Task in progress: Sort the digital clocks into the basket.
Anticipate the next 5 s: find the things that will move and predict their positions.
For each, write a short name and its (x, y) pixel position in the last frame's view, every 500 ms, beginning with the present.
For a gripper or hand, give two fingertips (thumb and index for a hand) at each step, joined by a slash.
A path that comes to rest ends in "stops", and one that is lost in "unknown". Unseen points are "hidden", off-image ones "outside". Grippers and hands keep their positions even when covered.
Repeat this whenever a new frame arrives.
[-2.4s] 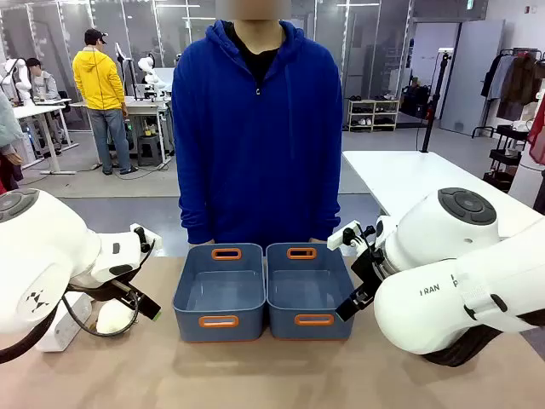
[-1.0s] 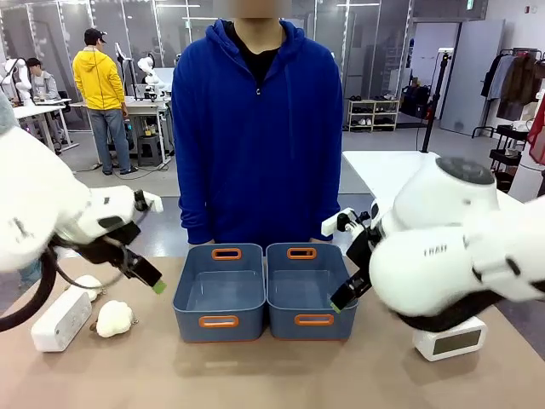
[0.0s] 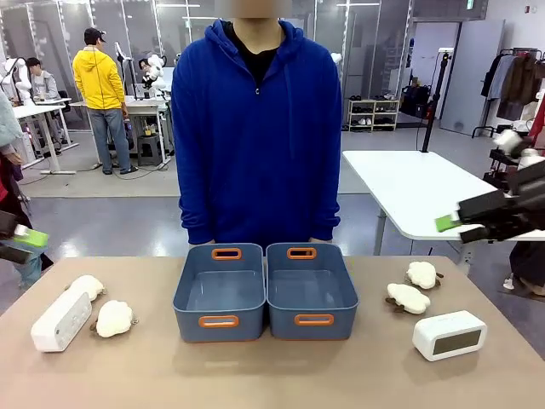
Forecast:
white plush sheep: (114, 319) (114, 319) (114, 319) (114, 319) (186, 308) (258, 297) (314, 288) (311, 287) stops
hand on the left: (214, 257)/(207, 267) (195, 258)/(177, 274) (176, 258)/(147, 280) (158, 259)/(118, 287) (219, 271)/(187, 291) (280, 283)/(257, 294) (323, 285)/(308, 289) (292, 243)/(283, 249) outside outside (244, 257)/(237, 267)
hand on the right: (309, 254)/(316, 263) (309, 251)/(315, 260) (308, 247)/(315, 256) (307, 244)/(314, 253) (317, 243)/(323, 252) (326, 243)/(332, 251) (332, 242)/(338, 249) (325, 236)/(328, 243) (325, 235)/(329, 242) (332, 241)/(338, 249) (342, 249)/(348, 256)
robot's left gripper: (44, 243)/(31, 258) outside outside stops
robot's right gripper: (460, 240)/(438, 226) (507, 243)/(487, 224) (512, 244)/(492, 223) (513, 245)/(493, 224) (513, 245)/(493, 224) (514, 245)/(493, 224) (513, 245)/(493, 224) (513, 244)/(493, 224) (505, 239)/(488, 234) (453, 251)/(462, 277) (451, 263)/(474, 297)

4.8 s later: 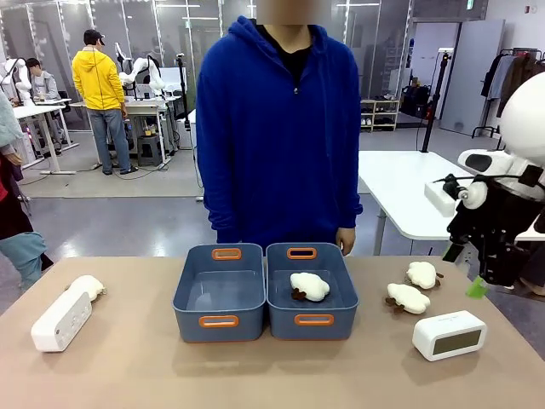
white plush sheep: (422, 274) (422, 274) (422, 274) (421, 276) (409, 271) (349, 259) (310, 263) (301, 281) (295, 291) stops
hand on the left: (238, 260)/(232, 269) (252, 253)/(245, 262) (260, 250)/(254, 259) (256, 250)/(250, 260) (245, 251)/(239, 260) (232, 252)/(226, 261) outside outside outside outside outside
hand on the right: (338, 247)/(344, 255) (348, 252)/(354, 258) (399, 255)/(421, 258) (399, 270)/(421, 275) (393, 266)/(411, 277) (339, 250)/(351, 260) (308, 235)/(317, 243) (313, 222)/(320, 230) (316, 216)/(320, 222) (324, 224)/(326, 229) (341, 240)/(345, 246)
robot's right gripper: (450, 262)/(473, 296) (450, 265)/(474, 298) (443, 301)/(470, 336) (445, 291)/(470, 327) (475, 275)/(502, 315) (477, 275)/(503, 315) (468, 283)/(494, 322) (446, 314)/(471, 351) (438, 316)/(462, 352) (443, 336)/(447, 342) (441, 330)/(453, 348)

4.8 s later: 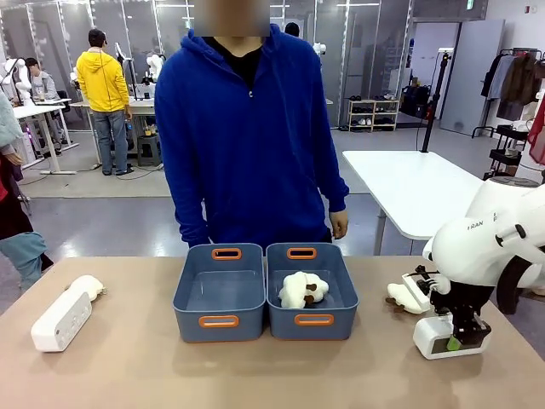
white digital clock: (452, 336) (462, 327) (492, 293) (433, 259) (307, 244) (249, 250) (224, 279) (227, 300) stops
white plush sheep: (86, 288) (86, 288) (86, 288) (86, 288) (86, 288) (86, 288) (89, 290) (126, 271) (144, 257) hidden hidden
hand on the left: outside (234, 255)/(227, 263) (245, 241)/(238, 249) (237, 239)/(229, 246) (193, 247)/(188, 253) (104, 260)/(83, 268) (108, 295)/(78, 292) (139, 270)/(114, 283) (154, 259)/(133, 272) (195, 233)/(178, 241) outside
hand on the right: (334, 233)/(336, 239) (351, 252)/(357, 258) (341, 258)/(348, 267) (347, 257)/(353, 266) outside outside outside outside outside (338, 251)/(343, 257) (343, 251)/(349, 257)
robot's right gripper: (443, 333)/(450, 344) (450, 321)/(463, 339) (478, 284)/(490, 303) (426, 253)/(435, 273) (296, 230)/(296, 249) (245, 239)/(241, 257) (223, 268)/(219, 285) (225, 276)/(219, 302) (228, 266)/(220, 298) stops

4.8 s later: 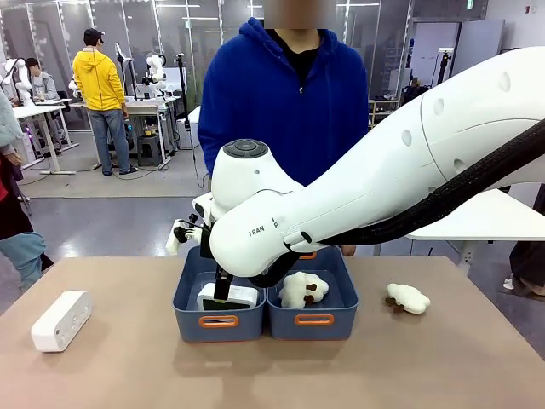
white plush sheep: (408, 298) (408, 298) (408, 298) (408, 298) (408, 298) (408, 298) (408, 298) (408, 298) (408, 299) (408, 300) (391, 282)
hand on the left: outside (329, 268)/(310, 280) outside (187, 262)/(179, 272) outside outside outside (253, 251)/(245, 260) (239, 247)/(232, 257) (226, 244)/(218, 253) (217, 246)/(210, 256)
hand on the right: (342, 251)/(348, 257) (344, 251)/(350, 257) (328, 247)/(334, 255) (325, 246)/(334, 255) (328, 249)/(336, 258) (333, 252)/(341, 261) (341, 254)/(349, 263) (352, 259)/(361, 268) (369, 275)/(388, 285) (387, 291)/(414, 302) (376, 286)/(394, 284)
robot's left gripper: outside outside outside outside outside outside outside outside (5, 267)/outside (55, 296)/(13, 300) (79, 312)/(39, 316)
robot's right gripper: (228, 266)/(220, 297) (228, 266)/(220, 297) (228, 254)/(220, 286) (267, 228)/(250, 255) (342, 243)/(317, 257) (400, 258)/(379, 244) (463, 264)/(446, 240) stops

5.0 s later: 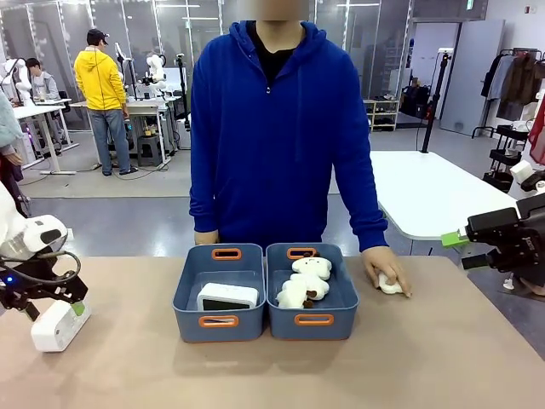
white power strip: (61, 320) (61, 320) (59, 321) (53, 299) (71, 268) (133, 248) (196, 242) (224, 251) (219, 264) (218, 274) (218, 278)
white plush sheep: (391, 282) (378, 270) (325, 270) (305, 277) stops
hand on the left: (217, 246)/(210, 256) (215, 248)/(209, 257) (216, 247)/(209, 257) (220, 244)/(213, 253) (233, 247)/(226, 256) outside outside outside (250, 253)/(244, 262) (248, 252)/(240, 261) (233, 252)/(226, 262)
hand on the right: (376, 286)/(394, 284) (367, 269)/(383, 274) (317, 271)/(335, 278) (292, 275)/(305, 286) (301, 238)/(302, 250) (324, 224)/(323, 233) (339, 235)/(341, 242) (339, 235)/(341, 242) (346, 248)/(351, 254) (345, 252)/(351, 260) (330, 254)/(337, 262)
robot's left gripper: (79, 312)/(39, 316) (77, 321)/(38, 325) (66, 325)/(55, 326) (70, 310)/(49, 312) (69, 267)/(53, 267) (135, 255)/(128, 247) (202, 249)/(198, 235) (222, 258)/(219, 244) (215, 274)/(212, 260) (215, 276)/(210, 256) (215, 272)/(208, 247)

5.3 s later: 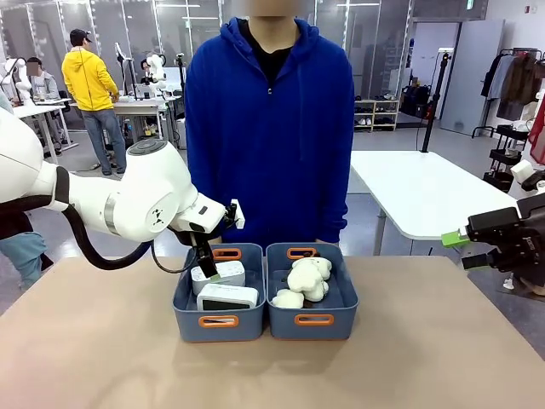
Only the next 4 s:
robot's left gripper: (215, 275)/(209, 249) (216, 275)/(209, 250) (203, 253)/(194, 233) (137, 236)/(128, 235) (63, 251)/(51, 262) (59, 247)/(46, 257) stops

